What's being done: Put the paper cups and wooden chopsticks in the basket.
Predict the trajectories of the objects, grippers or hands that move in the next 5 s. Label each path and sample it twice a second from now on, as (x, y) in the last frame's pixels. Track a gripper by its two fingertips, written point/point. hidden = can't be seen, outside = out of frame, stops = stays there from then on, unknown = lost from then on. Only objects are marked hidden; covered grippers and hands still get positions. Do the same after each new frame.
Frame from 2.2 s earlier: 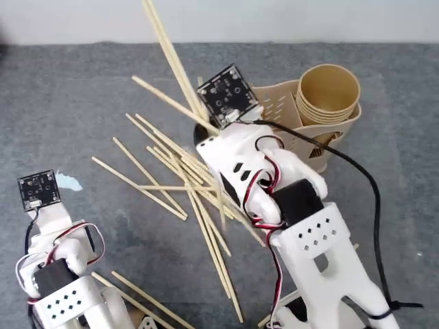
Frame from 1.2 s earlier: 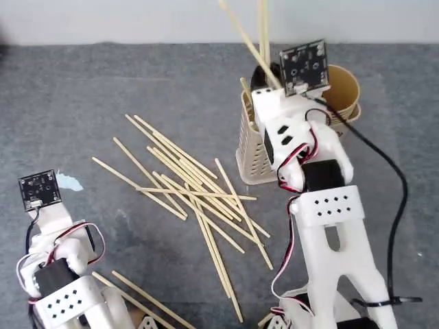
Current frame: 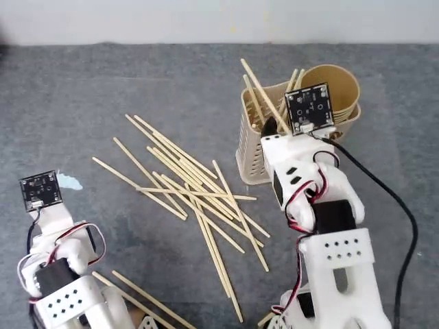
wooden chopstick: (278, 117) (278, 115) (277, 113) (276, 114) (276, 114) (276, 114) (276, 117) (275, 127) (279, 127) (277, 127) (280, 109)
right gripper: (272, 117)/(289, 115) (283, 132)/(305, 129) (292, 150)/(319, 146) (291, 167)/(325, 162) (293, 160)/(330, 156) (299, 151)/(333, 146) (298, 150)/(328, 143) (300, 147)/(329, 141) (289, 145)/(312, 140) (284, 143)/(296, 141) (285, 131)/(294, 129)

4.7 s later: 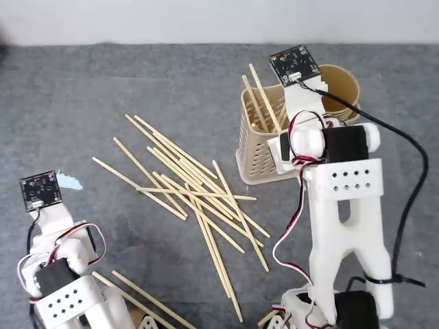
wooden chopstick: (277, 126) (282, 98) (287, 72) (279, 72) (278, 90) (284, 117) stops
wooden chopstick: (240, 216) (240, 216) (240, 216) (240, 216) (240, 216) (240, 216) (240, 216) (240, 216) (238, 217) (233, 205) (230, 172)
wooden chopstick: (213, 210) (213, 210) (213, 210) (213, 210) (213, 210) (213, 210) (213, 210) (213, 210) (213, 209) (214, 192) (215, 155)
wooden chopstick: (224, 198) (224, 198) (224, 198) (224, 198) (224, 198) (224, 198) (224, 198) (224, 198) (222, 199) (218, 200) (216, 201)
right gripper: (283, 143)/(292, 141) (286, 123)/(295, 121) (287, 101)/(296, 99) (277, 95)/(286, 94) (272, 93)/(289, 89) (265, 108)/(295, 100) (248, 153)/(277, 143) (235, 194)/(259, 183) (223, 199)/(241, 190) (218, 191)/(230, 185) (222, 172)/(233, 166)

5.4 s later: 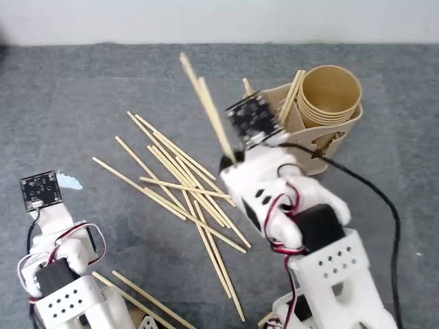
wooden chopstick: (227, 146) (268, 62) (274, 64) (269, 93) (264, 123) stops
wooden chopstick: (216, 125) (266, 52) (275, 54) (278, 87) (283, 123) stops
wooden chopstick: (198, 190) (198, 190) (198, 190) (198, 190) (198, 190) (198, 190) (198, 190) (198, 190) (200, 195) (208, 187) (226, 175)
wooden chopstick: (152, 175) (152, 175) (152, 175) (152, 175) (152, 175) (152, 175) (152, 175) (152, 175) (154, 174) (145, 181) (143, 183)
wooden chopstick: (195, 220) (195, 220) (195, 220) (195, 220) (195, 220) (195, 220) (195, 220) (197, 217) (202, 209) (177, 202) (172, 199)
wooden chopstick: (186, 186) (186, 186) (186, 186) (186, 186) (186, 186) (186, 186) (186, 186) (186, 186) (183, 188) (186, 177) (188, 159)
wooden chopstick: (191, 186) (191, 186) (191, 186) (191, 186) (191, 186) (191, 186) (191, 186) (191, 186) (188, 188) (191, 179) (200, 172)
wooden chopstick: (206, 241) (206, 241) (206, 241) (206, 241) (206, 241) (206, 241) (206, 241) (206, 241) (216, 235) (213, 237) (212, 238)
wooden chopstick: (219, 260) (219, 260) (219, 260) (219, 260) (219, 260) (219, 260) (219, 260) (219, 260) (233, 253) stops
right gripper: (226, 156)/(236, 151) (262, 63)/(275, 62) (268, 68)/(279, 68) (258, 85)/(277, 82) (247, 98)/(277, 92) (212, 152)/(238, 142) (177, 206)/(200, 191) (178, 199)/(198, 186) (191, 191)/(200, 184) (194, 183)/(202, 177) (198, 174)/(206, 169)

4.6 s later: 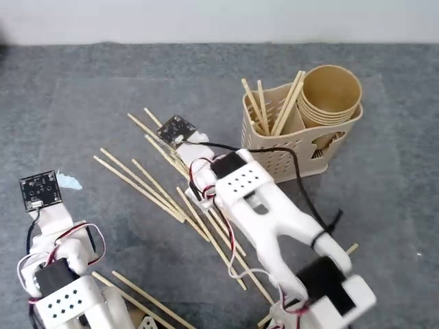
wooden chopstick: (209, 185) (230, 173) (191, 233) (153, 293) stops
wooden chopstick: (187, 175) (188, 155) (236, 95) (283, 34) (281, 58) (263, 118) stops
wooden chopstick: (192, 177) (202, 171) (243, 106) (285, 40) (280, 67) (283, 121) stops
wooden chopstick: (235, 252) (235, 252) (235, 252) (235, 252) (235, 252) (235, 252) (235, 252) (235, 252) (235, 252) (234, 244) (233, 237)
wooden chopstick: (211, 208) (211, 208) (211, 208) (211, 208) (211, 208) (211, 208) (211, 208) (211, 208) (211, 208) (207, 199) (204, 189)
right gripper: (195, 181)/(202, 175) (199, 173)/(206, 168) (238, 104)/(248, 101) (277, 36)/(289, 35) (274, 64)/(284, 64) (275, 75)/(316, 69) (249, 117)/(284, 109) (223, 160)/(252, 150) (198, 203)/(220, 191) (198, 196)/(215, 186) (198, 189)/(211, 182)

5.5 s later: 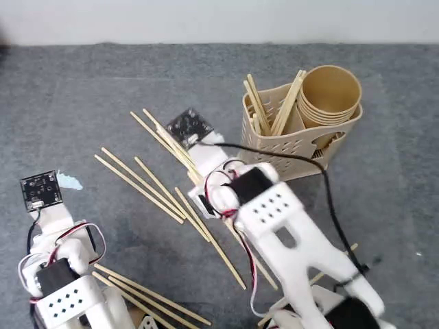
wooden chopstick: (143, 183) (143, 183) (143, 183) (143, 183) (143, 183) (143, 183) (143, 183) (143, 183) (145, 180) (150, 176) (159, 175)
wooden chopstick: (173, 199) (173, 199) (173, 199) (173, 199) (173, 199) (173, 199) (173, 199) (173, 199) (174, 197) (180, 193) (182, 193)
wooden chopstick: (211, 238) (211, 238) (211, 238) (211, 238) (211, 238) (211, 238) (211, 238) (211, 238) (215, 235) (219, 230) (215, 239)
wooden chopstick: (233, 230) (252, 129) (274, 60) (286, 60) (276, 88) (267, 117) (263, 129) stops
wooden chopstick: (201, 180) (238, 88) (273, 27) (292, 32) (288, 68) (284, 105) (282, 119) stops
right gripper: (198, 182)/(206, 178) (231, 88)/(245, 85) (265, 24)/(282, 22) (274, 34)/(293, 31) (247, 88)/(270, 80) (219, 142)/(247, 129) (195, 172)/(222, 157) (175, 186)/(197, 172) (165, 190)/(185, 176) (173, 184)/(185, 175) (176, 182)/(182, 177)

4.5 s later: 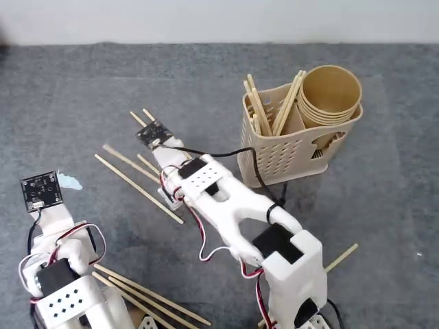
wooden chopstick: (150, 176) (159, 175) stops
wooden chopstick: (180, 193) (182, 193) (177, 162) (211, 89) (269, 34) (290, 39) (277, 81) (261, 123) stops
wooden chopstick: (219, 230) (215, 239) (208, 207) (228, 125) (267, 73) (284, 77) (276, 103) (263, 130) stops
right gripper: (173, 184)/(185, 175) (176, 182)/(182, 177) (174, 163)/(182, 157) (205, 89)/(217, 85) (264, 18)/(279, 17) (285, 27)/(298, 27) (280, 55)/(300, 52) (260, 76)/(291, 69) (206, 125)/(231, 114) (180, 144)/(199, 133) (173, 144)/(186, 136)

